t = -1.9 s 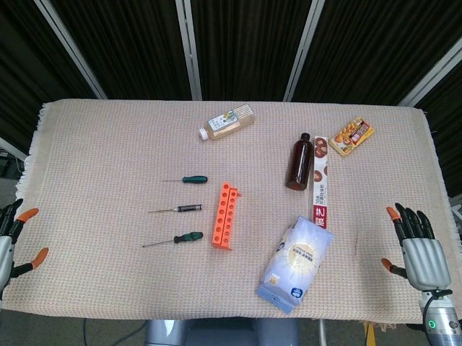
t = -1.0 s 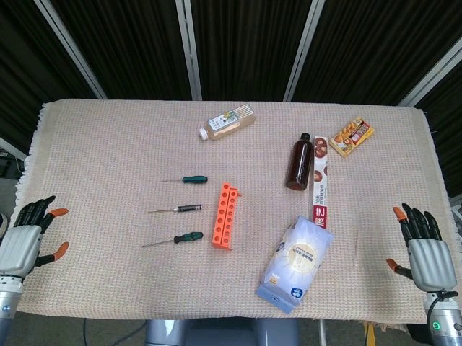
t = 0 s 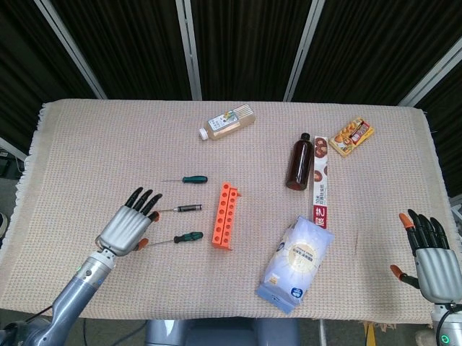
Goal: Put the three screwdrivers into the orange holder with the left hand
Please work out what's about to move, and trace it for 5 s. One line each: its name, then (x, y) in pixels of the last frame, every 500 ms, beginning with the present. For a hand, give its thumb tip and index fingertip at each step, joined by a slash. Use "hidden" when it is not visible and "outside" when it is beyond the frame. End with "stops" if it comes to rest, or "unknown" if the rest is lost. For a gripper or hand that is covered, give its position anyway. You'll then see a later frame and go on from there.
screwdriver with green and black handle: (177, 239) (177, 239) (177, 239) (175, 238) (174, 237) (174, 237) (174, 238) (175, 238) (176, 234) (182, 229) (194, 227)
left robot hand: (146, 241)/(157, 218) (176, 247)/(188, 224) (189, 244)/(199, 228) (191, 247)/(200, 237) (191, 247)/(199, 236) (191, 246)/(200, 234) (192, 247)/(200, 235) (193, 248)/(201, 237) (193, 244)/(202, 235) (189, 237)/(193, 224) (190, 229)/(193, 215)
right robot hand: (392, 267)/(401, 215) (396, 269)/(406, 216) (401, 270)/(414, 218) (402, 270)/(415, 218) (403, 270)/(416, 218) (404, 270)/(418, 218) (405, 270)/(420, 218) (406, 271)/(421, 218) (406, 271)/(420, 218) (403, 270)/(417, 218) (402, 270)/(415, 217)

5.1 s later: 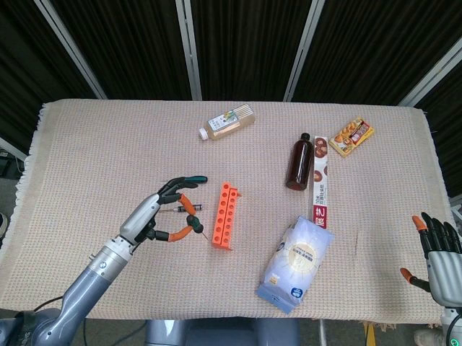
screwdriver with green and black handle: (197, 227) (203, 228) (211, 226) (215, 228) (215, 231) (216, 235) stops
left robot hand: (191, 228)/(193, 213) (197, 228)/(201, 214) (207, 226)/(211, 213) (212, 229)/(215, 216) (212, 231)/(215, 218) (212, 237)/(216, 226) (212, 240)/(215, 228) (212, 241)/(215, 229) (210, 236)/(218, 206) (185, 211)/(192, 189) (169, 196)/(174, 186)

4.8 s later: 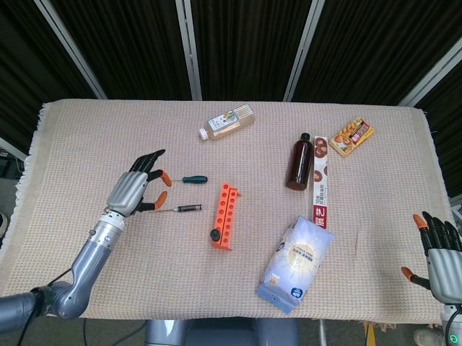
screwdriver with black and silver handle: (178, 209) (178, 209) (178, 209) (178, 209) (178, 209) (178, 208) (178, 206) (178, 206) (181, 206) (186, 201) (193, 195)
left robot hand: (166, 192)/(170, 185) (175, 201)/(178, 189) (184, 210)/(190, 195) (190, 214)/(198, 198) (193, 214)/(200, 201) (192, 215)/(200, 205) (191, 215)/(199, 206) (192, 215)/(199, 207) (194, 214)/(200, 205) (194, 207)/(198, 197) (192, 196)/(194, 185)

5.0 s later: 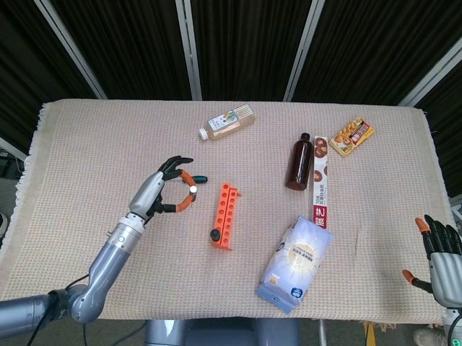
screwdriver with black and silver handle: (193, 195) (217, 200) (220, 204) (221, 206) (220, 206) (220, 207) (219, 209) (219, 213) (219, 216) stops
left robot hand: (192, 196)/(194, 185) (214, 197)/(217, 187) (217, 202)/(220, 192) (218, 206)/(221, 195) (216, 206)/(219, 195) (216, 207)/(219, 196) (216, 209)/(219, 199) (216, 213)/(219, 203) (216, 217)/(219, 207) stops

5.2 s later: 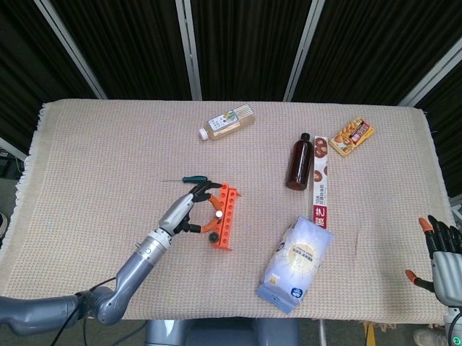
left robot hand: (217, 220)/(220, 210) (217, 222)/(220, 212) (215, 218)/(225, 199) (204, 204)/(215, 185) (191, 185)/(200, 172) (194, 181)/(202, 164) (200, 184)/(210, 169) (199, 185)/(209, 173) (193, 187)/(200, 179) stops
right robot hand: (407, 272)/(421, 219) (407, 272)/(421, 219) (407, 272)/(421, 219) (407, 271)/(420, 218) (406, 271)/(421, 218) (411, 272)/(426, 219) (416, 273)/(434, 221) stops

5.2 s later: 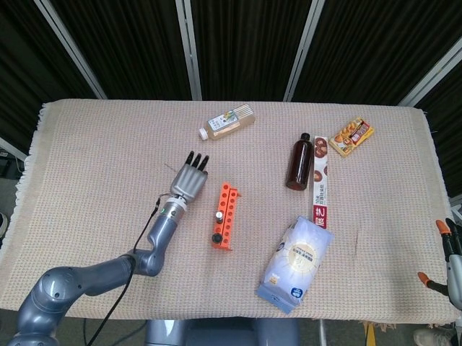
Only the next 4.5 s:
small screwdriver with green handle: (185, 177) (185, 179) (189, 181) (191, 179) (197, 177) (213, 180) (219, 182) (220, 182) (222, 185) (224, 189)
left robot hand: (194, 187)/(203, 177) (195, 187)/(202, 177) (197, 188)/(203, 175) (194, 184)/(198, 172) (195, 179)/(199, 168) (208, 180)/(212, 168) (215, 181)/(219, 170) (216, 181)/(220, 171) (219, 184)/(223, 173) (221, 189)/(225, 178)
right robot hand: (419, 274)/(437, 221) (421, 274)/(439, 222) (419, 274)/(438, 222) (415, 273)/(433, 221) (412, 273)/(428, 221) (413, 273)/(430, 222) (415, 274)/(433, 222) stops

